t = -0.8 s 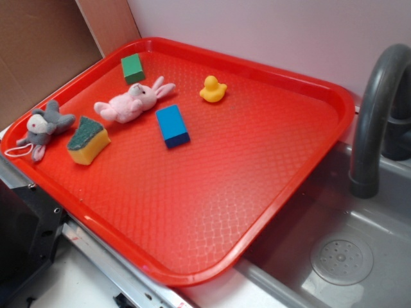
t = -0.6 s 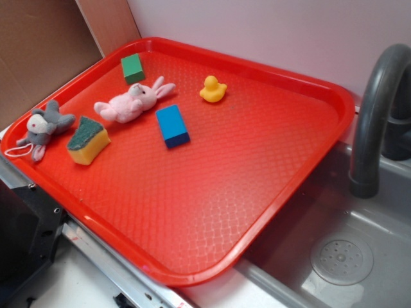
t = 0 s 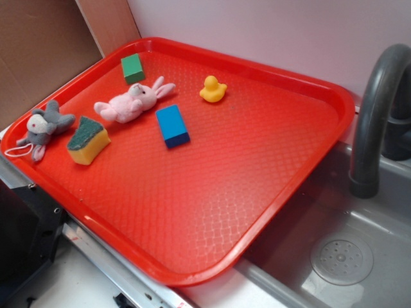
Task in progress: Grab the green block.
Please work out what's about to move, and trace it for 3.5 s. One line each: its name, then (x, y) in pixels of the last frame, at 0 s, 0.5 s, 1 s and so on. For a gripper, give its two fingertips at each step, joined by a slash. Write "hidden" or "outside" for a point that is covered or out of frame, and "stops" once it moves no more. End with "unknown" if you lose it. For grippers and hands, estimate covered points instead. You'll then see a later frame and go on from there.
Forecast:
green block: (133, 69) (133, 69) (133, 69) (133, 69) (134, 68) (124, 56) (106, 36) (92, 19)
robot's right gripper: outside (58, 5)/outside (89, 34)/(133, 28) (105, 53)/(145, 46) (118, 66)/(155, 58) (129, 72)/(155, 66) (107, 61)/(133, 66) (96, 13)/(117, 24)

